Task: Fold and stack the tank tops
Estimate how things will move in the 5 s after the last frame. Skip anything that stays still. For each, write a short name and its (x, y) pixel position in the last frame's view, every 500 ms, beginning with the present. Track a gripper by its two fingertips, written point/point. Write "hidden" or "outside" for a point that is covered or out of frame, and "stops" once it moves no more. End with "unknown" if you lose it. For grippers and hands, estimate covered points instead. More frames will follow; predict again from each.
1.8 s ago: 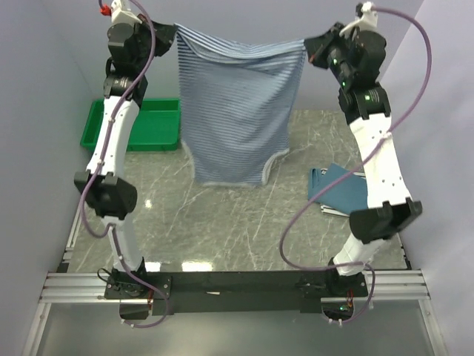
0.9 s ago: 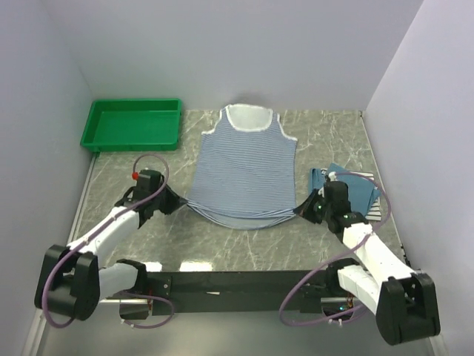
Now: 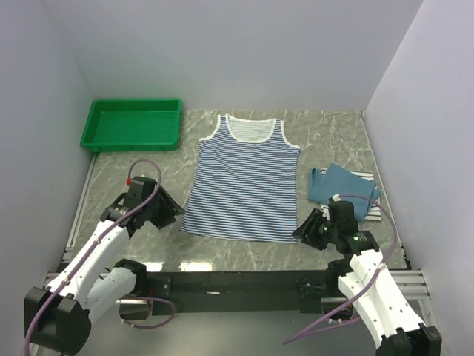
blue and white striped tank top: (244, 181) (244, 181) (244, 181) (244, 181) (244, 182) (246, 185) (250, 190) (250, 192) (241, 193) (237, 193) (241, 194)
robot's left gripper: (175, 219)/(184, 211) (166, 168)/(174, 162) (150, 133)/(156, 126) (153, 137)/(159, 130) (156, 142)/(161, 136) (162, 158)/(166, 153) (187, 176)/(192, 170) (191, 166)/(193, 164) (183, 162)/(183, 162) (181, 147)/(181, 147) (214, 152)/(214, 152)
robot's right gripper: (292, 234)/(300, 240) (230, 214)/(238, 215) (181, 222)/(187, 221) (177, 226)/(183, 225) (177, 231)/(183, 230) (192, 241)/(192, 241) (210, 256)/(210, 256) (212, 256)/(212, 256) (203, 255)/(203, 255) (197, 247)/(197, 247) (233, 252)/(233, 252)

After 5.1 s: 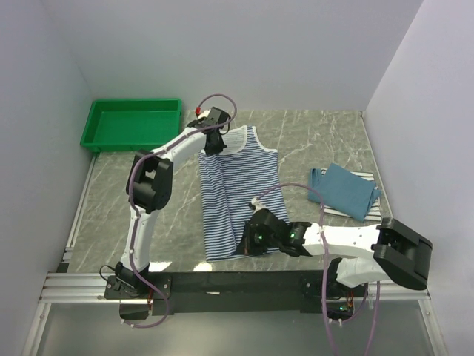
blue and white striped tank top: (242, 194) (244, 194) (244, 194) (244, 194) (228, 195) (226, 195) (226, 195) (226, 195) (227, 197) (232, 199) (236, 197)
robot's left gripper: (217, 153)/(217, 153) (226, 151)/(226, 151) (219, 147)/(225, 144) (210, 154)/(211, 154) (190, 146)/(195, 143) (196, 123)/(205, 117) (238, 159)/(245, 156) (243, 196)/(250, 195) (256, 226)/(264, 226) (256, 251)/(264, 254) (255, 258)/(266, 262)
robot's right gripper: (236, 252)/(236, 252) (240, 251)/(240, 251) (242, 238)/(248, 238) (227, 239)/(230, 238) (183, 244)/(186, 243) (212, 192)/(220, 192) (268, 154)/(277, 158) (265, 156)/(270, 159) (274, 166)/(274, 166) (284, 171)/(284, 171) (284, 160)/(284, 160)

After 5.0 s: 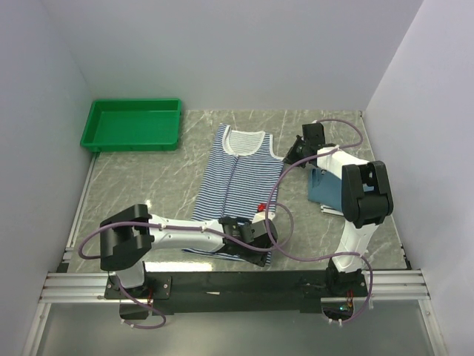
blue and white striped tank top: (236, 197) (236, 197) (236, 197) (237, 198) (237, 199) (235, 199) (232, 198) (228, 197) stops
robot's left gripper: (255, 258)/(265, 262) (263, 260)/(270, 263) (269, 262)/(270, 262) (266, 257)/(273, 261) (269, 260)/(269, 260) (261, 253)/(261, 253) (235, 247)/(235, 247) (219, 251)/(219, 251) (212, 250)/(212, 250) (203, 237)/(215, 233) (181, 218)/(191, 213)
robot's right gripper: (284, 160)/(284, 160) (284, 161)/(284, 161) (285, 163)/(285, 163) (285, 166)/(285, 166) (286, 166)/(286, 166) (289, 165)/(289, 165) (266, 150)/(266, 150) (243, 154)/(243, 154) (242, 154)/(242, 154) (239, 151)/(250, 153) (247, 189)/(257, 191)

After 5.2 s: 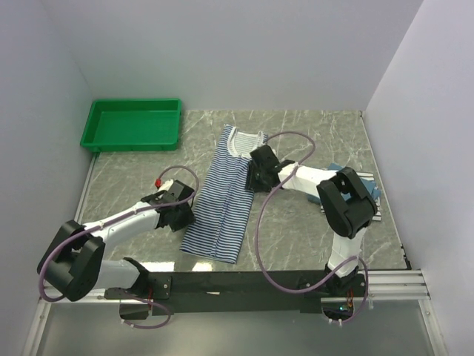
robot's left gripper: (184, 226)/(193, 221) (204, 230)/(211, 227) (198, 235)/(212, 229) (198, 252)/(212, 246) (199, 253)/(210, 248) (204, 253)/(207, 252) (206, 263)/(206, 263) (206, 263)/(206, 263) (206, 263)/(206, 263) (204, 265)/(204, 265) (208, 226)/(208, 226)
robot's right gripper: (246, 188)/(256, 189) (255, 168)/(261, 169) (265, 177)/(276, 179) (263, 234)/(274, 236) (256, 253)/(266, 255) (252, 262)/(256, 263) (261, 269)/(261, 269) (260, 268)/(271, 269) (258, 262)/(267, 264) (262, 264)/(262, 264) (258, 234)/(258, 234)

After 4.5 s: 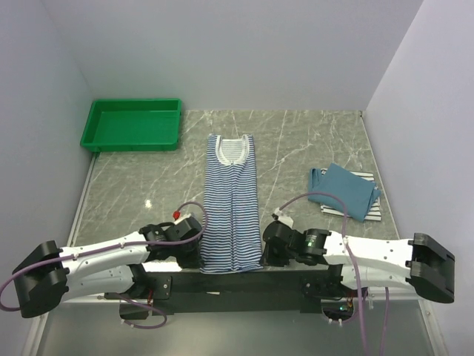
blue and white striped tank top: (231, 205) (231, 190) (230, 177) (230, 171) (230, 171) (230, 171) (230, 172) (230, 185) (233, 205) (234, 201) (233, 220)
robot's left gripper: (203, 265)/(203, 265) (207, 217)/(207, 217) (210, 170)/(210, 170) (197, 161)/(211, 154) (191, 207)/(204, 198) (195, 207)/(204, 200) (202, 204)/(202, 204) (203, 223)/(203, 223) (203, 232)/(203, 232) (204, 188)/(204, 188) (195, 239)/(195, 239)
robot's right gripper: (261, 262)/(261, 262) (258, 228)/(258, 228) (251, 175)/(251, 175) (250, 159)/(262, 162) (252, 202)/(263, 205) (248, 206)/(258, 210) (251, 209)/(251, 209) (251, 227)/(251, 227) (250, 235)/(250, 235) (255, 209)/(255, 209) (249, 262)/(249, 262)

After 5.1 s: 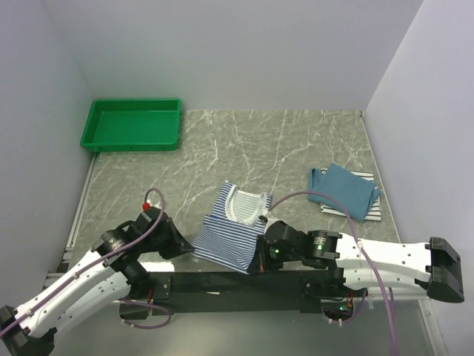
blue and white striped tank top: (233, 228) (233, 217) (238, 195) (245, 184) (250, 178) (252, 175) (250, 176) (246, 184) (245, 190) stops
robot's left gripper: (193, 248)/(193, 248) (200, 213)/(200, 213) (234, 158)/(234, 158) (244, 148)/(244, 148) (252, 138)/(252, 137) (242, 139)/(246, 137) (238, 158)/(238, 158) (228, 175)/(228, 175) (221, 193)/(225, 191) (251, 203)/(253, 202) (252, 204)/(254, 204)
robot's right gripper: (248, 270)/(248, 270) (252, 237)/(252, 237) (266, 194)/(266, 194) (277, 182)/(277, 182) (281, 174)/(282, 175) (279, 170)/(287, 174) (250, 189)/(256, 190) (256, 198)/(264, 201) (267, 196)/(282, 203) (262, 191)/(276, 198) (261, 192)/(269, 195)

